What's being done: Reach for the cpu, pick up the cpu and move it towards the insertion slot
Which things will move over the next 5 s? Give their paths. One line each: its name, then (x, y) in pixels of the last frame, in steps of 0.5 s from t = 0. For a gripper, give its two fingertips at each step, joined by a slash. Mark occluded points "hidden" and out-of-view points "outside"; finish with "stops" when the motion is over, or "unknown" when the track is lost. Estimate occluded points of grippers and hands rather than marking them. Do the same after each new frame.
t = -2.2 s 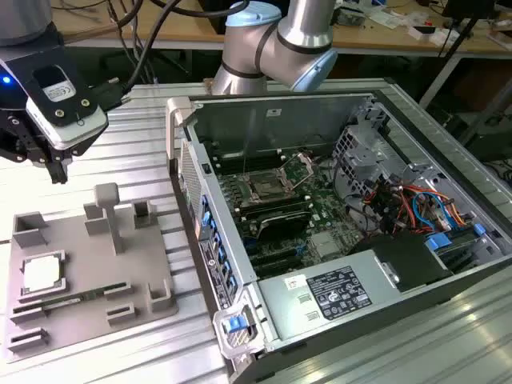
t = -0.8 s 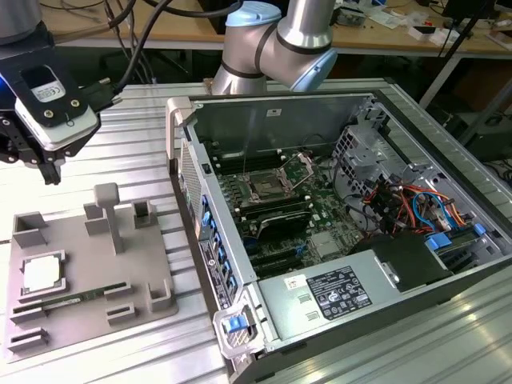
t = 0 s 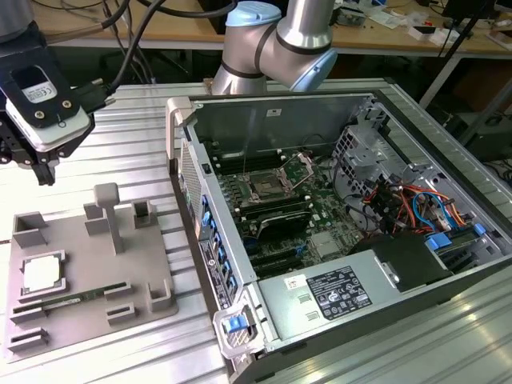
gripper: (50, 180)/(49, 180) (47, 180)/(46, 180) (45, 181)/(44, 181) (42, 181)/(41, 181) (40, 181)/(39, 181) (37, 182)/(36, 182) (35, 182)/(34, 182) (32, 183)/(31, 183) (29, 183)/(28, 183) (25, 184)/(24, 184) (21, 185)/(21, 185)

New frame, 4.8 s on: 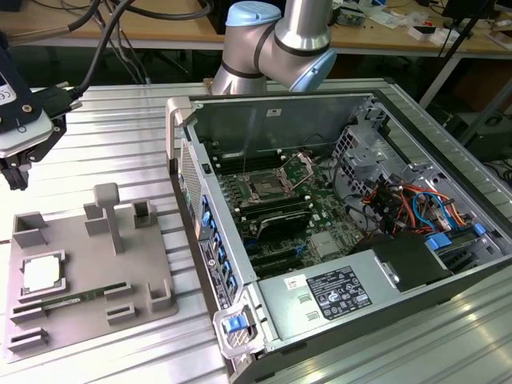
gripper: (22, 184)/(22, 184) (19, 186)/(18, 186) (17, 189)/(17, 189) (13, 194)/(13, 195) (13, 195)/(13, 195) (13, 195)/(13, 195) (20, 194)/(6, 196) (29, 192)/outside (43, 189)/outside (46, 189)/outside (47, 191)/outside

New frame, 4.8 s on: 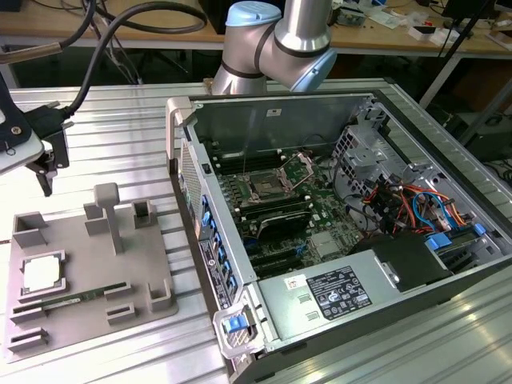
gripper: (46, 190)/outside (47, 193)/outside (48, 195)/outside (49, 197)/outside (49, 199)/outside (50, 201)/outside (50, 202)/outside stops

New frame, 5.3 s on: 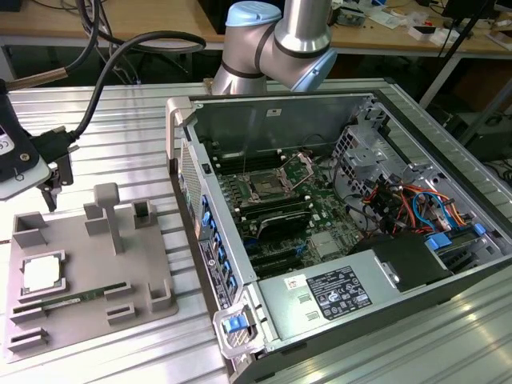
gripper: (51, 205)/outside (51, 206)/outside (51, 206)/outside (52, 207)/outside (53, 209)/outside (53, 210)/outside (54, 211)/outside (54, 212)/outside (55, 213)/outside stops

